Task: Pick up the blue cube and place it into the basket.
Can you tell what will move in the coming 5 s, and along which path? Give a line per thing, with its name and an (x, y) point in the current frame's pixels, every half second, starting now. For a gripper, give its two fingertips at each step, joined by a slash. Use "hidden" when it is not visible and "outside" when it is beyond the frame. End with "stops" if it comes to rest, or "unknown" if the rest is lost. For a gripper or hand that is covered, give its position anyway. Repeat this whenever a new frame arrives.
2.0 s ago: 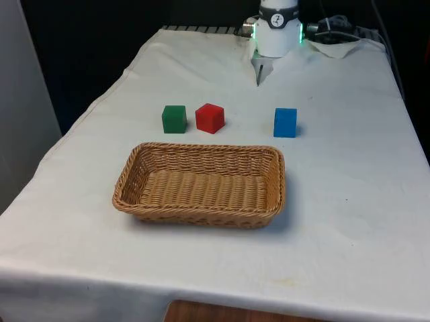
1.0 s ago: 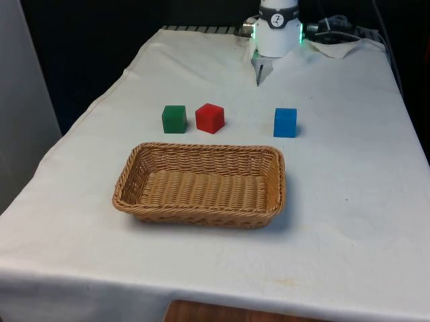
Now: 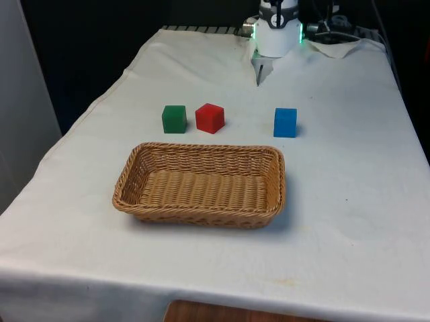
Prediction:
black two-finger gripper: (278, 27)/(328, 28) (277, 50)/(325, 51) (275, 73)/(320, 73) (270, 93)/(314, 93) (265, 100)/(308, 101) (263, 107)/(305, 107) (262, 114)/(304, 114) (260, 122)/(301, 122) (258, 128)/(299, 129) (262, 132)/(295, 132) (267, 130)/(292, 130)

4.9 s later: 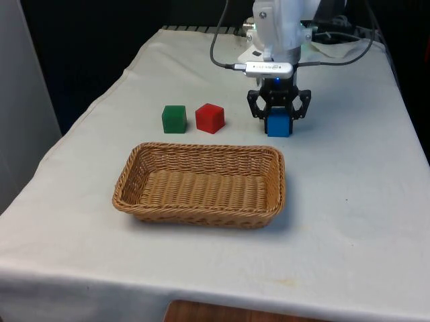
blue cube: (279, 122) (283, 104) (283, 89) (282, 74) (281, 67) (275, 65) (264, 71) (250, 83) (230, 104) (216, 126) (208, 152)
black two-finger gripper: (266, 134)/(291, 134) (270, 115)/(296, 115) (269, 101)/(296, 101) (268, 86)/(296, 87) (266, 79)/(295, 80) (260, 78)/(289, 80) (248, 84)/(279, 86) (233, 96)/(265, 99) (214, 116)/(246, 121) (199, 138)/(231, 143) (192, 161)/(222, 168)

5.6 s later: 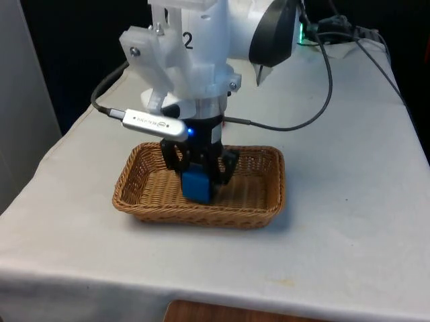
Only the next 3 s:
black two-finger gripper: (183, 189)/(212, 197) (181, 191)/(214, 200) (176, 187)/(220, 199) (172, 167)/(221, 179) (168, 144)/(220, 155) (167, 121)/(223, 130) (167, 108)/(226, 114)

